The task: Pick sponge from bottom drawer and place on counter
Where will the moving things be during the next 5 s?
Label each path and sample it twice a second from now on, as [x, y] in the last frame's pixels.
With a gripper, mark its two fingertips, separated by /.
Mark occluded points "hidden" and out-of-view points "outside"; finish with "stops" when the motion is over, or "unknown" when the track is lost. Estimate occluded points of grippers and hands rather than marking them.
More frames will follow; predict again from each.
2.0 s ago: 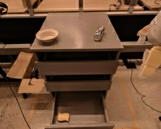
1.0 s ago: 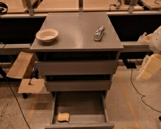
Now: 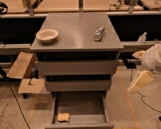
robot gripper with cream fingers: [130, 92]/[133, 55] [118, 95]/[123, 63] [114, 98]/[120, 67] [111, 101]/[117, 71] [101, 106]/[107, 77] [93, 110]/[99, 82] [92, 110]/[98, 83] [88, 111]/[95, 85] [84, 111]/[92, 87] [79, 112]/[87, 89] [76, 112]/[84, 90]

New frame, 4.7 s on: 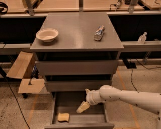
robot gripper with cream fingers: [78, 112]/[86, 89] [75, 112]/[83, 91] [72, 113]/[80, 92] [69, 113]/[77, 93] [65, 112]/[74, 94] [63, 112]/[71, 95] [63, 112]/[71, 95] [63, 115]/[71, 98] [62, 117]/[70, 99] [62, 117]/[69, 101] [61, 118]/[69, 102]

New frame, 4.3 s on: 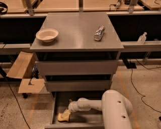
yellow sponge: [63, 117] [63, 117] [63, 117] [64, 117] [64, 115] [65, 114] [65, 114] [66, 113] [70, 112] [75, 109] [84, 103]
robot gripper with cream fingers: [62, 117]/[69, 100] [62, 118]/[69, 102] [61, 119]/[69, 104] [61, 119]/[68, 106] [62, 117]/[66, 109] [62, 115]/[65, 110] [63, 114]/[65, 110] [64, 113]/[66, 109] [68, 112]/[69, 108] [74, 108]/[75, 104] [81, 101]/[83, 97]

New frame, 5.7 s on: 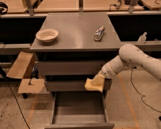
yellow sponge: [95, 85] [96, 83] [102, 77] [103, 63] [101, 47] [97, 41] [92, 35] [89, 32] [85, 29] [83, 28] [83, 28]
robot gripper with cream fingers: [92, 83]/[93, 80] [94, 82]/[95, 78] [99, 75]/[100, 71] [100, 61]/[102, 57] [99, 45]/[100, 42] [94, 38]/[95, 35] [90, 31]/[91, 28] [87, 29]/[88, 26] [84, 27]/[85, 24] [82, 25]/[83, 23] [81, 25]/[83, 23]

